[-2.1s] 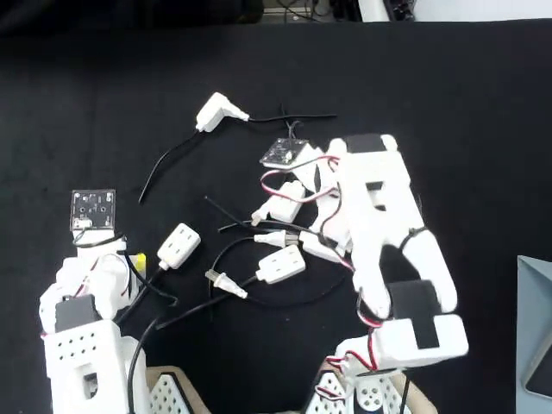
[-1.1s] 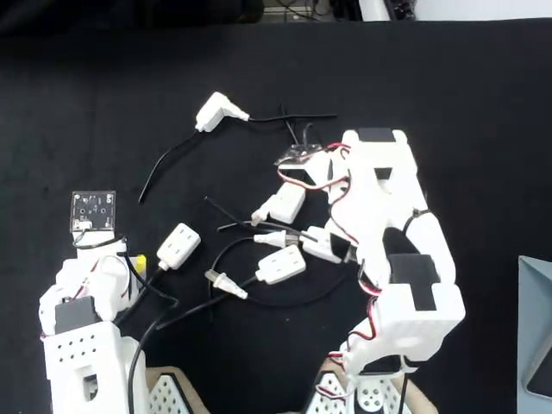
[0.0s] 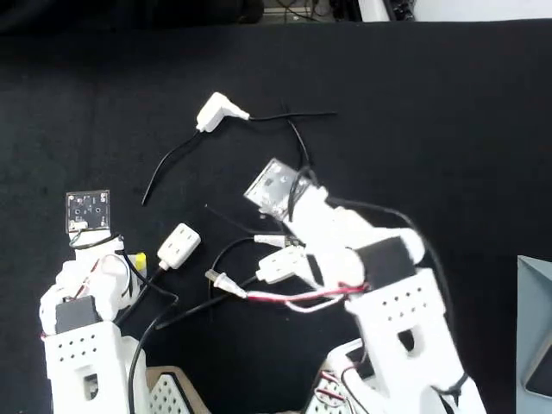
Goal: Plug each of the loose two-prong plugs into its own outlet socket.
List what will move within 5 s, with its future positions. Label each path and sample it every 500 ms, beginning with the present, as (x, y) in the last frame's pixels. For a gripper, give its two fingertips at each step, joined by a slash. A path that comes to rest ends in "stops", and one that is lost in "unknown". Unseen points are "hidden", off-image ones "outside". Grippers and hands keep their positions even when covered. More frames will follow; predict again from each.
left gripper: (103, 263)/(141, 260) (103, 263)/(141, 260) (118, 231)/(161, 228) (136, 206)/(183, 204) (153, 202)/(198, 202) (151, 204)/(195, 203) (136, 208)/(179, 204) (121, 213)/(163, 206) (121, 213)/(163, 206) (116, 214)/(158, 205) (135, 215)/(178, 214)
right gripper: (291, 243)/(302, 235) (280, 216)/(292, 208) (233, 239)/(244, 230) (202, 262)/(213, 253) (209, 264)/(220, 255) (217, 267)/(227, 259) (226, 271)/(236, 263) (235, 275)/(244, 267) (236, 275)/(245, 267) (237, 246)/(248, 238) (226, 243)/(237, 235)

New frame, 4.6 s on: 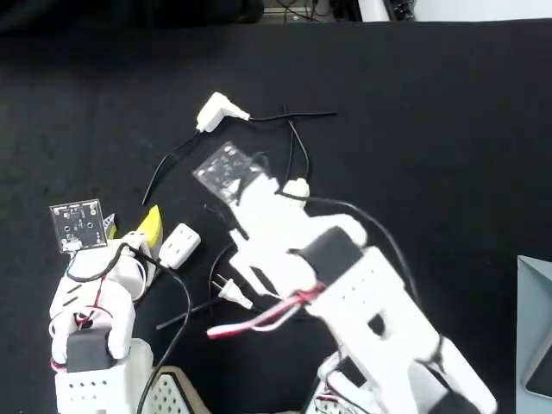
white two-prong plug 1: hidden hidden (215, 245) (192, 241) (183, 233) (180, 232) (178, 231) (180, 234) (183, 239) hidden (191, 248)
white outlet socket 1: (179, 247) (179, 247) (179, 247) (179, 247) (179, 247) (179, 247) (179, 247) (179, 248) (179, 250) (179, 255) (187, 262)
left gripper: (115, 214)/(157, 205) (140, 215)/(183, 216) (165, 216)/(210, 227) (60, 219)/(103, 199) (66, 235)/(107, 216) (66, 235)/(107, 216) (66, 235)/(107, 216) (66, 235)/(107, 216) (66, 235)/(107, 216) (66, 235)/(107, 216) (71, 234)/(119, 214)
right gripper: (237, 239)/(248, 231) (223, 245)/(235, 236) (210, 250)/(221, 241) (185, 247)/(197, 239) (179, 241)/(191, 232) (177, 241)/(188, 232) (175, 241)/(185, 233) (177, 244)/(188, 235) (179, 247)/(190, 239) (179, 249)/(196, 235) (194, 241)/(215, 219)

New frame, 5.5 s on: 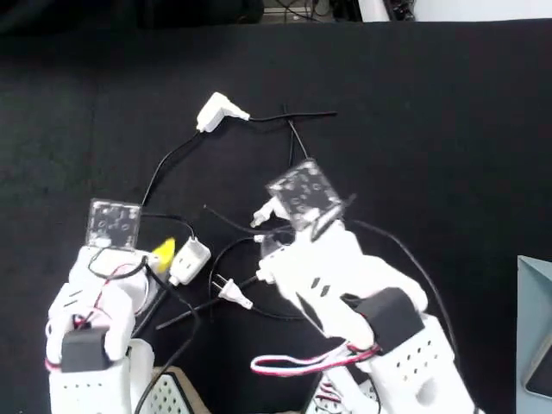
white two-prong plug 1: (195, 248) (192, 246) (189, 244) hidden hidden hidden hidden (150, 111) stops
white outlet socket 1: (190, 262) (187, 260) (184, 257) hidden hidden hidden hidden hidden (160, 127) stops
left gripper: (131, 241)/(173, 240) (146, 247)/(182, 255) (160, 253)/(191, 271) (157, 221)/(182, 233) (151, 164)/(177, 175) (152, 159)/(185, 171) (155, 167)/(195, 181) (157, 176)/(206, 191) (127, 220)/(174, 224) (102, 231)/(147, 228) (102, 232)/(147, 229)
right gripper: (262, 240)/(285, 221) (265, 242)/(289, 225) (268, 245)/(292, 229) (268, 245)/(292, 229) (268, 245)/(292, 229) (272, 242)/(296, 227) (278, 238)/(301, 225) (283, 235)/(306, 223) (271, 219)/(298, 209) (256, 198)/(284, 194) (258, 200)/(283, 203)

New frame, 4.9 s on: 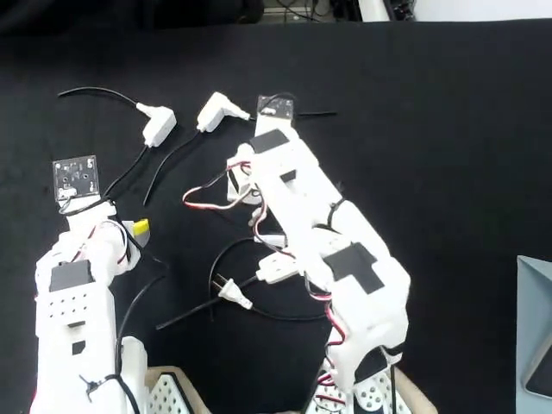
white two-prong plug 2: (264, 211) (264, 211) (262, 209) (260, 205) (252, 190) (252, 198) (236, 211) (222, 220) (218, 234) (224, 235) (286, 199)
white two-prong plug 5: (235, 111) (235, 111) (235, 111) (234, 110) (217, 94) (210, 87) stops
left gripper: (102, 232)/(147, 229) (102, 233)/(147, 229) (102, 233)/(147, 230) (102, 234)/(147, 230) (102, 234)/(147, 230) (103, 225)/(150, 219) (116, 198)/(167, 191) (138, 189)/(191, 187) (156, 194)/(207, 201) (151, 195)/(203, 202) (152, 204)/(205, 212)
right gripper: (257, 200)/(284, 202) (260, 199)/(282, 206) (262, 200)/(277, 206) (260, 196)/(273, 200) (251, 189)/(264, 187) (248, 204)/(260, 198) (230, 219)/(243, 212) (216, 229)/(230, 221) (213, 241)/(225, 233) (217, 242)/(230, 234) (276, 204)/(291, 198)

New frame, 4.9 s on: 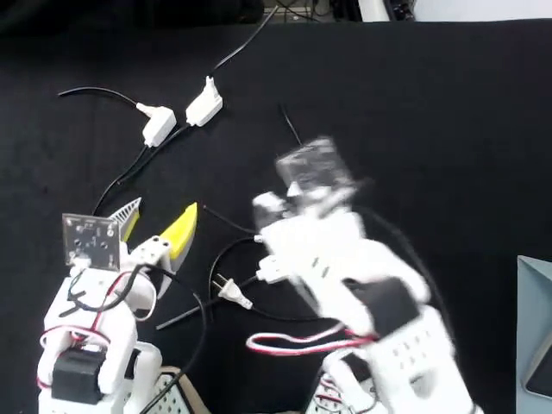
white two-prong plug 2: (268, 203) (356, 185) (375, 185) (374, 188) (374, 188) (374, 188) (348, 198) (331, 202) (291, 207) (235, 215) (218, 227)
white two-prong plug 3: (275, 239) (275, 239) (275, 239) hidden hidden hidden (252, 223) (236, 229) (236, 229) (236, 229) hidden
white two-prong plug 4: (233, 292) (233, 292) (233, 292) (240, 294) (240, 294) (236, 298) (194, 300) (179, 310) stops
white outlet socket 2: (281, 265) (281, 265) (281, 265) (287, 260) (287, 262) (273, 256) (225, 258) (210, 260) stops
left gripper: (141, 198)/(196, 203) (197, 231)/(241, 248) (233, 244)/(267, 275) (256, 249)/(285, 278) (269, 256)/(285, 285) (261, 247)/(273, 273) (212, 249)/(233, 271) (187, 254)/(212, 270) (136, 251)/(179, 253) (91, 254)/(133, 242) (89, 253)/(130, 239)
right gripper: (258, 208)/(273, 202) (347, 186)/(363, 184) (363, 186)/(379, 185) (361, 189)/(378, 187) (361, 189)/(378, 187) (361, 189)/(378, 187) (337, 199)/(354, 197) (321, 205)/(336, 201) (280, 214)/(295, 208) (230, 221)/(242, 213) (213, 233)/(225, 224)

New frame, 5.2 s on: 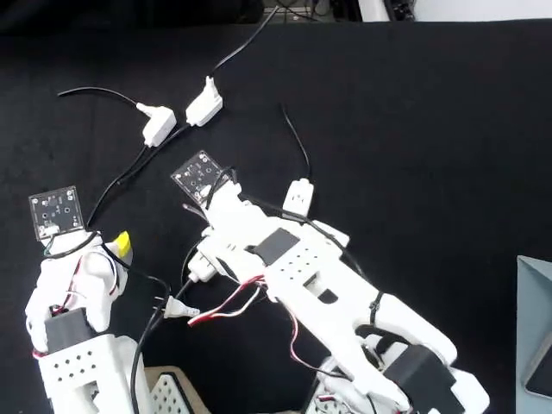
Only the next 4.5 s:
white two-prong plug 2: (210, 232) (212, 236) (212, 237) hidden (221, 246) (221, 247) (222, 248) (225, 240) (228, 226) (230, 213)
white two-prong plug 3: hidden hidden hidden hidden hidden (236, 229) (236, 229) (233, 220) (229, 206) (224, 193)
white two-prong plug 4: (179, 310) (179, 310) (179, 310) (179, 312) (179, 312) (179, 312) (179, 312) (181, 307) (184, 297) (187, 288)
white outlet socket 2: (210, 260) (210, 260) (210, 260) (212, 264) (212, 266) (212, 266) (213, 265) (211, 253) (207, 234) (202, 215)
left gripper: (88, 253)/(129, 237) (89, 254)/(129, 239) (89, 254)/(129, 240) (89, 254)/(129, 240) (89, 254)/(130, 240) (114, 251)/(157, 245) (156, 258)/(199, 267) (173, 252)/(211, 267) (172, 233)/(205, 249) (172, 213)/(198, 230)
right gripper: (207, 237)/(218, 229) (206, 241)/(217, 232) (206, 242)/(217, 234) (212, 248)/(222, 239) (213, 251)/(229, 238) (219, 246)/(239, 228) (262, 236)/(284, 220) (288, 233)/(310, 219) stops

